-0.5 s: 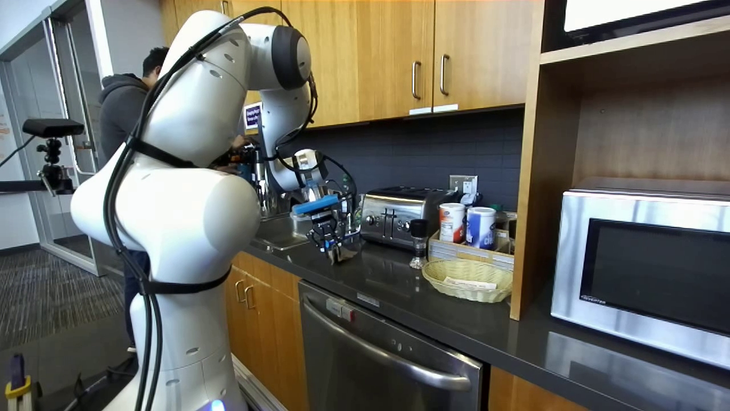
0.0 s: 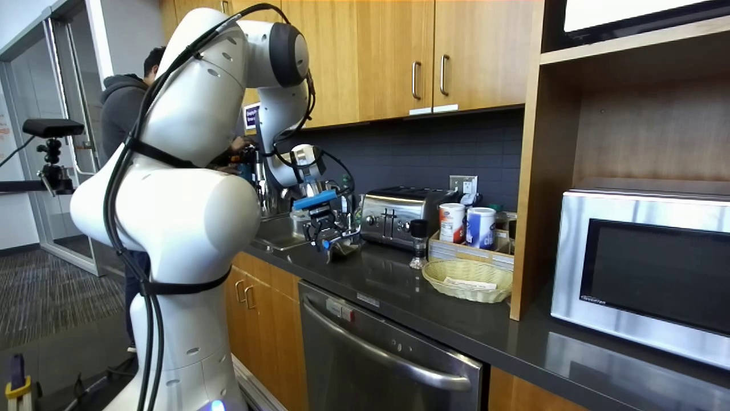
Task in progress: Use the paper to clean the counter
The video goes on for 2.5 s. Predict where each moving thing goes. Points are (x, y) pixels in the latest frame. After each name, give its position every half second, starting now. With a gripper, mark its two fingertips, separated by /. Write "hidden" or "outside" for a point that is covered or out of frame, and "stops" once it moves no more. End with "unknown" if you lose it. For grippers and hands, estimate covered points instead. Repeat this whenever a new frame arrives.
gripper: (343, 243)/(320, 250) (340, 234)/(316, 242) (342, 234)/(318, 240) (340, 232)/(316, 235) (336, 232)/(312, 233) (337, 229)/(313, 229)

